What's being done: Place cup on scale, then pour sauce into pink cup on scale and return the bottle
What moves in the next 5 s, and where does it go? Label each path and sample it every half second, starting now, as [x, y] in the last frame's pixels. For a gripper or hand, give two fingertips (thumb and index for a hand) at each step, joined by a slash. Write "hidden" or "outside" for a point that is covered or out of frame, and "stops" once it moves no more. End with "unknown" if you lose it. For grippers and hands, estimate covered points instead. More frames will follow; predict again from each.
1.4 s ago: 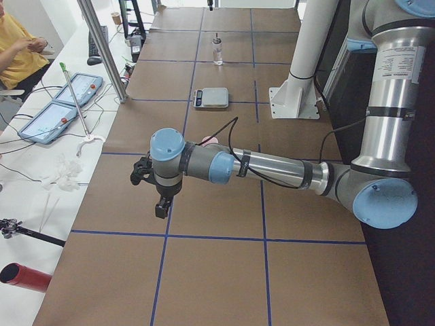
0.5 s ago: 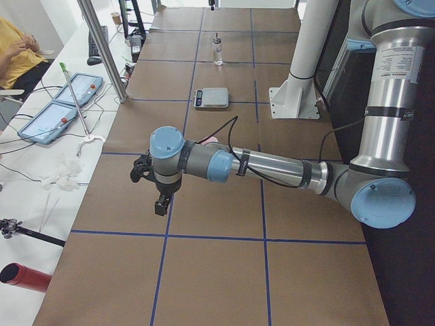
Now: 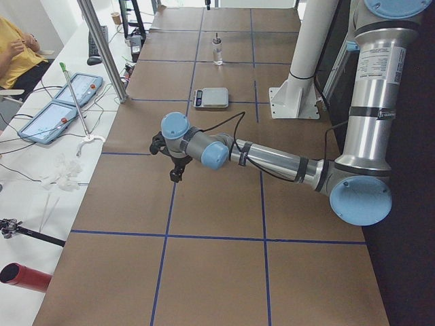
pink cup: hidden hidden hidden [209, 143] [203, 127] [202, 106] [207, 85] [209, 86] [211, 87] stops
human hand on the left: [20, 40]/[25, 43] [22, 42]/[26, 45] [23, 43]/[27, 46] [22, 43]/[26, 45] [13, 37]/[18, 37] [9, 35]/[14, 33] [10, 37]/[16, 35] stops
human hand on the right: [26, 37]/[22, 41] [27, 38]/[24, 42] [29, 40]/[25, 43] [28, 39]/[24, 42] [21, 33]/[17, 36] [17, 30]/[13, 32] [18, 32]/[14, 35] [19, 32]/[14, 35] [19, 32]/[15, 35] [21, 33]/[16, 36] [22, 35]/[18, 38]
robot's left gripper: [185, 171]/[194, 153] [199, 153]/[206, 137] [202, 157]/[208, 142] [206, 158]/[211, 144] [206, 147]/[207, 146] [201, 108]/[201, 107] [211, 87]/[211, 86] [214, 88]/[214, 87] [213, 90]/[213, 89] [213, 91]/[213, 90] [215, 89]/[214, 82]

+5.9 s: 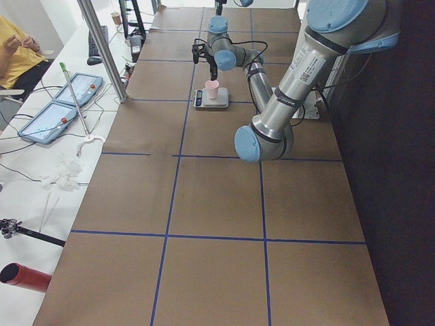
human hand on the left: [15, 37]/[20, 40] [16, 39]/[21, 41] [17, 40]/[22, 42] [18, 41]/[23, 42] [17, 40]/[23, 42] [19, 41]/[24, 43] [20, 42]/[26, 44] stops
robot's left gripper: [213, 81]/[212, 72] [210, 80]/[210, 72] [206, 84]/[206, 74] [202, 90]/[202, 80] [197, 101]/[200, 93] [196, 104]/[199, 95] stops
robot's right gripper: [219, 24]/[218, 22] [229, 32]/[228, 29] [231, 48]/[231, 41] [227, 53]/[228, 47] [224, 52]/[225, 45] [222, 55]/[223, 48] [221, 56]/[222, 50] [221, 58]/[222, 50] [221, 58]/[221, 51] [219, 57]/[219, 50] [217, 58]/[218, 50]

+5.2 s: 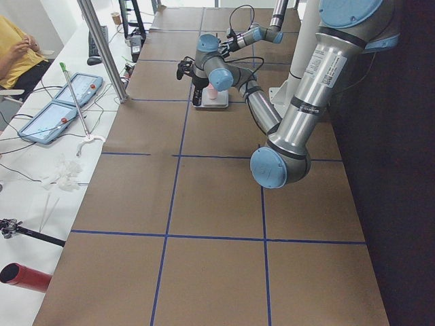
robot's left gripper: [196, 106]/[199, 97] [196, 106]/[199, 97] [196, 105]/[199, 96] [196, 104]/[199, 95] [196, 107]/[199, 98] [194, 112]/[197, 103] [188, 118]/[193, 110] stops
robot's right gripper: [217, 58]/[218, 50] [215, 58]/[216, 53] [214, 55]/[214, 49] [210, 59]/[209, 51] [208, 63]/[207, 53] [207, 64]/[205, 53] [208, 63]/[205, 53] [207, 64]/[203, 55] [206, 62]/[202, 54] stops

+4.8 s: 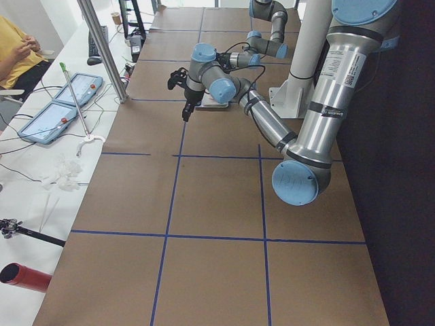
robot's right gripper: [206, 61]/[202, 54] [205, 60]/[202, 54] [204, 58]/[201, 51] [205, 57]/[202, 48] [207, 60]/[206, 49] [209, 60]/[209, 50] [211, 58]/[211, 50] [211, 57]/[213, 51] [212, 56]/[214, 50] stops

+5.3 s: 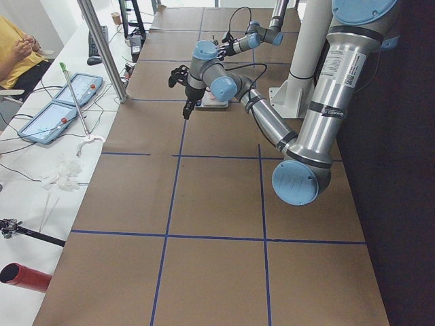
robot's left gripper: [187, 119]/[192, 110] [187, 119]/[192, 110] [186, 118]/[191, 109] [185, 117]/[190, 108] [185, 118]/[190, 109] [185, 118]/[190, 109] [185, 120]/[190, 111] [185, 121]/[190, 112] [183, 125]/[188, 116] [169, 151]/[176, 141] [151, 187]/[162, 169]
robot's right gripper: [213, 60]/[216, 54] [214, 60]/[216, 54] [214, 61]/[218, 53] [215, 60]/[219, 53] [221, 59]/[224, 51] [227, 55]/[229, 47] [232, 52]/[233, 42] [230, 47]/[228, 36] [220, 36]/[218, 26] [210, 18]/[207, 10] [206, 7]/[205, 1]

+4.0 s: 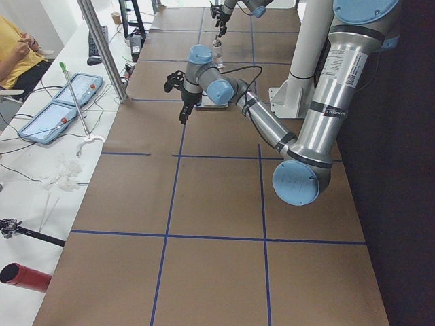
robot's left gripper: [184, 124]/[188, 115] [171, 148]/[177, 138] [152, 185]/[163, 167] [165, 206]/[176, 185] [171, 215]/[179, 193] [183, 217]/[189, 194] [183, 215]/[189, 191] [182, 225]/[188, 201] [188, 230]/[193, 206] [191, 233]/[194, 209] [188, 231]/[192, 206]
robot's right gripper: [221, 37]/[219, 27] [210, 19]/[208, 12] [206, 7]/[205, 1] [208, 5]/outside [212, 3]/outside [213, 2]/outside [212, 5]/outside [210, 7]/[209, 1] stops

